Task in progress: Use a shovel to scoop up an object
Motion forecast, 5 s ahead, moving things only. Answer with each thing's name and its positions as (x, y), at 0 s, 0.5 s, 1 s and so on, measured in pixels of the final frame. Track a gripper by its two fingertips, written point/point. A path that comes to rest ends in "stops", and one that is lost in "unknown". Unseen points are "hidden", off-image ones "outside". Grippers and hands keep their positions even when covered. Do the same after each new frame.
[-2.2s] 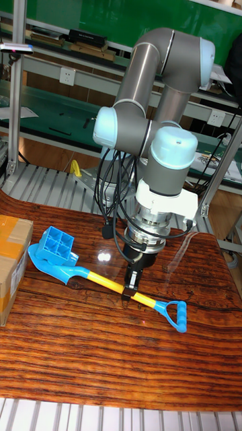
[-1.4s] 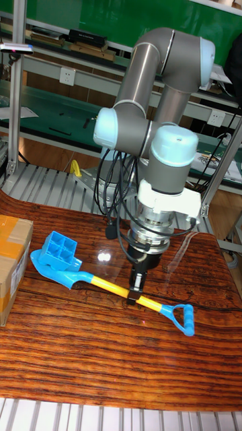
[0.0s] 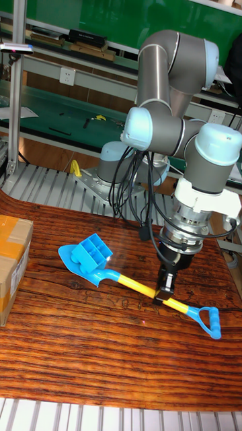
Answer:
blue and yellow toy shovel: (135, 288) (140, 293) (145, 298) (149, 301) (149, 301) (150, 302) (151, 302) (151, 303) (152, 304) stops
blue toy building block: (92, 254) (96, 259) (100, 264) (103, 267) (104, 268) (104, 268) (105, 269) (105, 269) stops
black two-finger gripper: (157, 304)/(158, 298) (162, 309)/(163, 303) (167, 313)/(168, 307) (170, 316)/(171, 310) (171, 317)/(172, 311) (172, 317)/(173, 311) (172, 318)/(173, 312) (172, 319)/(173, 313) stops

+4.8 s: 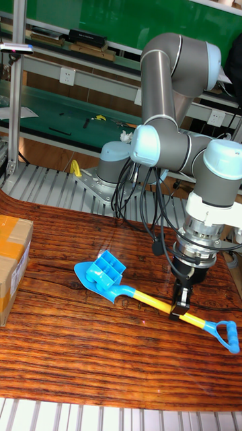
blue and yellow toy shovel: (152, 305) (153, 305) (154, 305) (154, 305) (155, 305) (156, 305) (156, 305) (156, 306) (157, 309) (161, 315) (163, 323)
blue toy building block: (106, 270) (106, 271) (107, 271) (107, 271) (108, 271) (108, 271) (108, 271) (108, 271) (109, 276) (112, 287) (115, 301)
black two-finger gripper: (174, 319)/(175, 313) (174, 320)/(175, 314) (175, 320)/(176, 314) (175, 320)/(176, 314) (176, 320)/(177, 314) (177, 320)/(178, 314) (177, 320)/(178, 314) (177, 321)/(178, 315) (179, 324)/(180, 318) (184, 331)/(184, 325) (188, 337)/(187, 330)

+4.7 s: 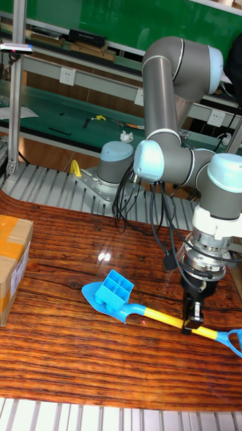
blue and yellow toy shovel: (163, 318) (163, 326) (162, 330) (157, 326) (157, 331) (157, 335) (155, 338) stops
blue toy building block: (114, 291) (115, 307) (116, 316) (113, 315) (115, 324) (117, 332) (115, 337) (113, 340) stops
black two-finger gripper: (186, 334)/(186, 327) (189, 339)/(188, 332) (190, 341)/(188, 334) (185, 335)/(182, 329) (185, 337)/(182, 330) (185, 338)/(182, 332) (188, 342)/(177, 324) (187, 342)/(173, 317) (181, 335)/(173, 316) (174, 329)/(171, 312) (168, 323)/(168, 308)

